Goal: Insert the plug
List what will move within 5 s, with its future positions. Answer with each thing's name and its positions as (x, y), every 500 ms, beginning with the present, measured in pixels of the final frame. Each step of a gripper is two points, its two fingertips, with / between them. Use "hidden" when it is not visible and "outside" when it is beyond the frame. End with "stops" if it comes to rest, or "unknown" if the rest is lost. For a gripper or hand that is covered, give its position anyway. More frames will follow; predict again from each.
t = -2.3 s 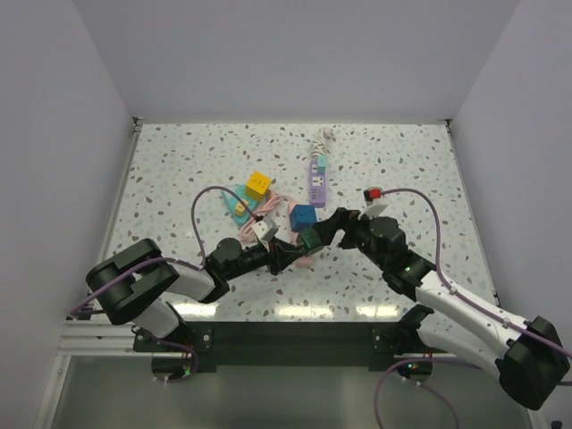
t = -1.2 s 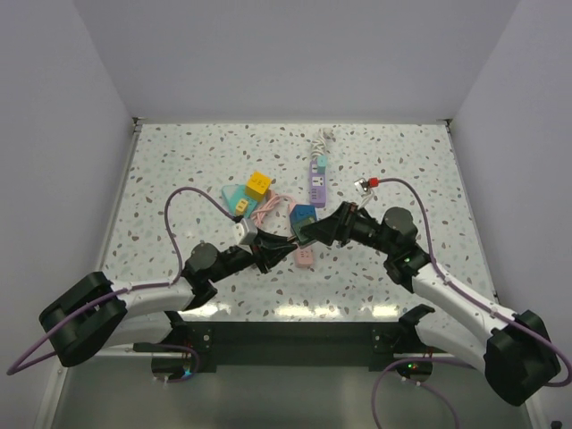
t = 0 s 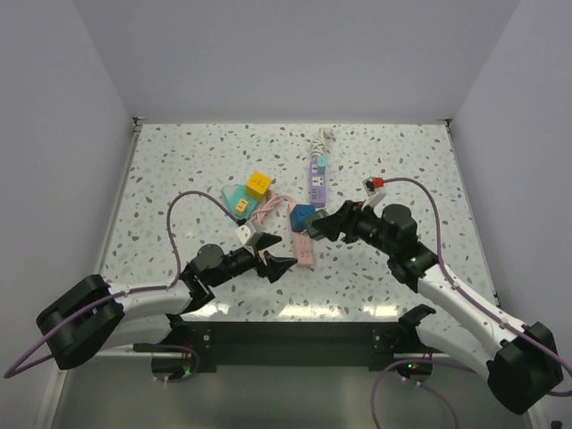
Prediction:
dark green cube adapter: (316, 224) (316, 237) (316, 243) (313, 245) (311, 245) (306, 245) (304, 245) (303, 245) stops
robot's left gripper: (281, 238)/(296, 258) (263, 235)/(283, 249) (272, 233)/(292, 245) (281, 234)/(298, 243) (289, 236)/(299, 242) (290, 237)/(299, 242) (288, 236)/(298, 241) (281, 233)/(296, 241) (276, 230)/(291, 238) (273, 230)/(288, 238) (270, 228)/(286, 236)
robot's right gripper: (315, 222)/(328, 220) (313, 236)/(331, 233) (312, 242)/(331, 239) (309, 243)/(328, 240) (305, 243)/(325, 238) (300, 242)/(320, 237) (297, 243)/(318, 237) (296, 244)/(317, 238) (293, 243)/(314, 236) (293, 244)/(314, 238) (291, 250)/(311, 243)

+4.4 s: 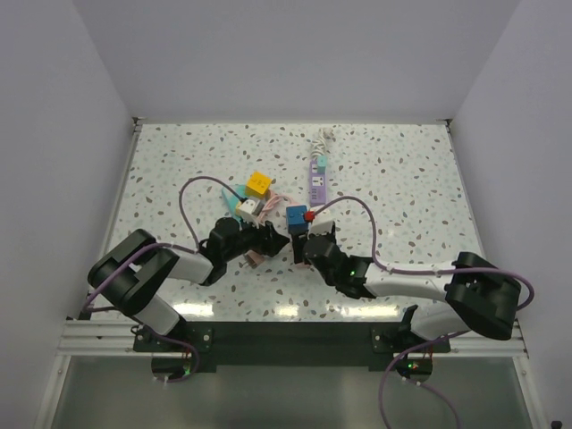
dark green cube adapter: (301, 246) (300, 247) (299, 248) (300, 248) (300, 248) (297, 248) (270, 231) (261, 227) (264, 227) stops
blue cube adapter: (298, 218) (297, 218) (297, 218) (297, 218) (297, 218) (293, 216) (262, 200) (250, 198) stops
pink power strip: (299, 237) (298, 237) (298, 237) (298, 237) (298, 237) (295, 235) (266, 219) (255, 216) stops
yellow cube adapter: (258, 185) (258, 185) (257, 185) (256, 185) (256, 185) (254, 184) (221, 182) (208, 182) (204, 185) stops
teal triangular power strip: (241, 202) (241, 202) (241, 202) (241, 202) (241, 202) (239, 201) (211, 203) (202, 205) (196, 207) stops
small yellow plug: (241, 206) hidden hidden hidden hidden (240, 206) (219, 206) (210, 206) (204, 208) stops
robot's left gripper: (274, 231)/(289, 238) (271, 228)/(286, 235) (268, 226)/(283, 233) (265, 225)/(280, 232) (261, 224)/(276, 231) (245, 216)/(263, 223) (234, 223)/(254, 228) (227, 226)/(248, 230) (238, 227)/(258, 234) (242, 236)/(261, 244) (235, 246)/(255, 252)
robot's right gripper: (293, 243)/(314, 237) (293, 248)/(313, 241) (291, 252)/(311, 246) (290, 254)/(310, 249) (292, 259)/(311, 255) (289, 256)/(308, 250) (263, 236)/(280, 228) (255, 233)/(271, 223) (263, 241)/(286, 226) (265, 250)/(288, 235) (260, 257)/(283, 242)

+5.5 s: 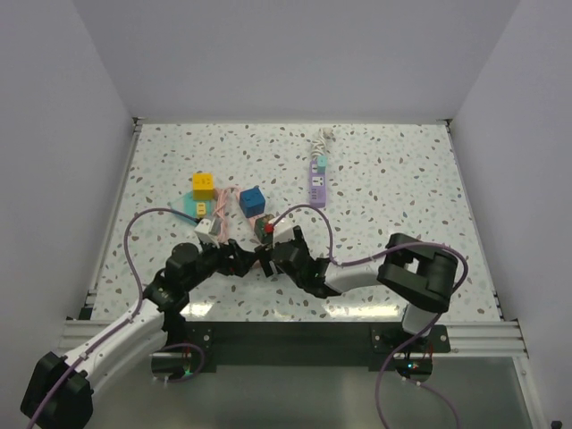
small pink plug: (255, 258) (253, 260) (251, 261) (249, 261) (249, 261) (249, 261) (258, 259) (272, 257) (282, 256) (286, 255) (288, 250)
robot's left gripper: (235, 247)/(256, 252) (228, 254)/(252, 257) (228, 245)/(250, 245) (177, 239)/(203, 224) (179, 238)/(204, 223) (181, 237)/(207, 224) (184, 237)/(209, 224) (223, 235)/(247, 235) (258, 243)/(273, 253) (275, 250)/(284, 262) (285, 253)/(288, 257)
robot's right gripper: (261, 258)/(285, 244) (258, 264)/(283, 251) (262, 254)/(290, 242) (246, 285)/(271, 266) (235, 282)/(260, 265) (239, 272)/(263, 260) (242, 263)/(255, 257) (272, 265)/(284, 256) (276, 263)/(288, 251) (280, 265)/(291, 252) (283, 266)/(297, 249)

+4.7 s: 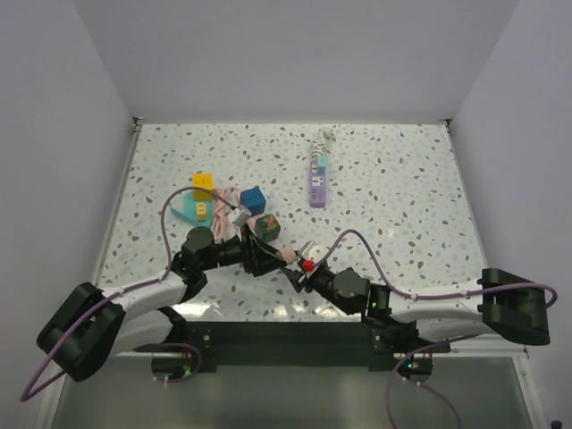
small pink plug: (288, 255) (288, 246) (285, 225) (284, 221) (283, 221) (282, 220) (282, 221) (280, 207) (300, 166) hidden (328, 180)
robot's left gripper: (280, 253)/(286, 262) (281, 244)/(284, 248) (279, 218)/(282, 224) (279, 219)/(281, 227) (278, 219)/(280, 228) (278, 218)/(280, 227) (280, 219)/(281, 228) (275, 204)/(284, 225) (244, 195)/(267, 208) (233, 197)/(259, 205) (234, 198)/(259, 206)
robot's right gripper: (281, 265)/(292, 252) (283, 266)/(305, 241) (281, 208)/(310, 182) (290, 200)/(299, 177) (290, 218)/(289, 201) (291, 225)/(289, 209) (287, 224)/(286, 217) (286, 210)/(286, 204) (307, 172)/(314, 170) (320, 173)/(328, 172) (327, 177)/(334, 175)

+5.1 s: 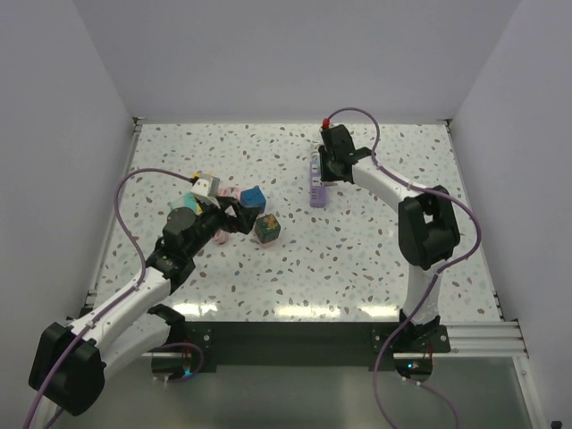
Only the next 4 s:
robot's left gripper: (234, 198)/(259, 206) (234, 200)/(260, 207) (235, 200)/(260, 208) (235, 201)/(261, 208) (235, 201)/(261, 208) (235, 201)/(261, 208) (235, 201)/(260, 208) (232, 202)/(258, 209) (208, 191)/(237, 191)
robot's right gripper: (328, 175)/(335, 174) (324, 174)/(332, 174) (323, 174)/(330, 173) (322, 173)/(329, 173) (322, 175)/(330, 175) (321, 173)/(328, 172) (321, 172)/(328, 172) (311, 169)/(336, 167) (342, 183)/(374, 183)

